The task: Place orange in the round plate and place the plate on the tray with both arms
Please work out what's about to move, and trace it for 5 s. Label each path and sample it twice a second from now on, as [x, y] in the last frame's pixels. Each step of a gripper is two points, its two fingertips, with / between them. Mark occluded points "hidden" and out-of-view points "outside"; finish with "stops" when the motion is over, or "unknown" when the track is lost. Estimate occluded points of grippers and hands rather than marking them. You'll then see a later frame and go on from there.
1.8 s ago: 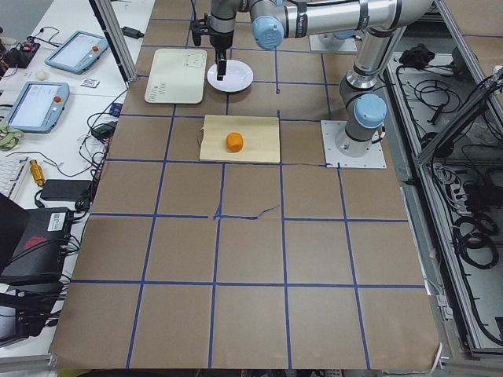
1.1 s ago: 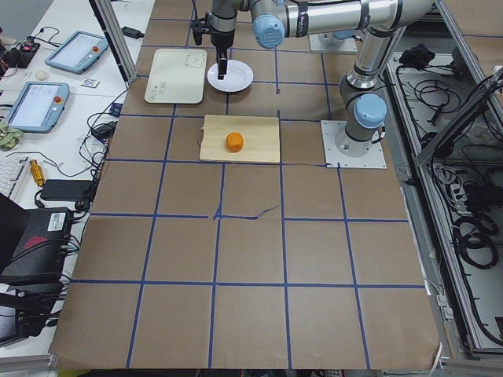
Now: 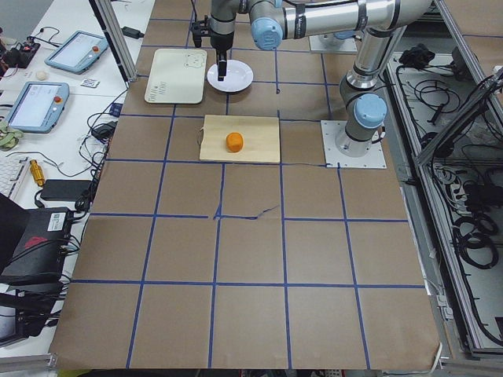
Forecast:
robot's left gripper: [221, 81]/[219, 64] [221, 81]/[219, 63] [221, 81]/[219, 63] [222, 82]/[220, 65] [228, 80]/[227, 63] [233, 80]/[235, 63] [236, 90]/[238, 74] [235, 108]/[236, 91] [235, 133]/[234, 116] [232, 144]/[230, 127] [232, 149]/[230, 133]

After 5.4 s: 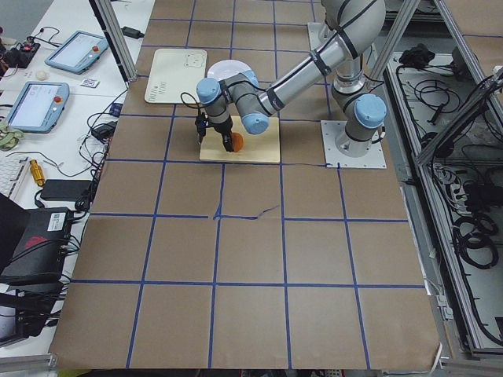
orange: [234, 142] [232, 140] [222, 119] [217, 97] [221, 84] [224, 73] [226, 70] [230, 72] [234, 74] stops
robot's left gripper: [233, 151]/[231, 134] [231, 149]/[229, 136] [216, 129]/[213, 117] [214, 98]/[209, 86] [223, 79]/[218, 68] [227, 76]/[219, 62] [218, 73]/[212, 58] [213, 81]/[209, 65] [222, 80]/[217, 64] [223, 74]/[220, 58] [224, 70]/[222, 54]
robot's right gripper: outside outside outside outside outside outside outside [234, 21]/[233, 13] [232, 50]/[233, 45] [233, 61]/[235, 57] [236, 68]/[238, 64]

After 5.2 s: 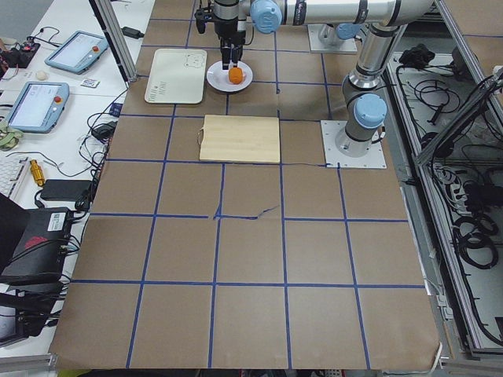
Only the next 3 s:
orange: [235, 75] [231, 75] [224, 74] [193, 65] [181, 66] [179, 71] [178, 74]
white round plate: [229, 75] [226, 73] [222, 71] [201, 65] [189, 66] [182, 68] [178, 70]
robot's right gripper: [235, 70]/[239, 65] [236, 72]/[239, 69] [229, 66]/[229, 65] [212, 58]/[212, 58] [188, 58]/[189, 58] [183, 56]/[187, 55] [184, 35]/[190, 29]

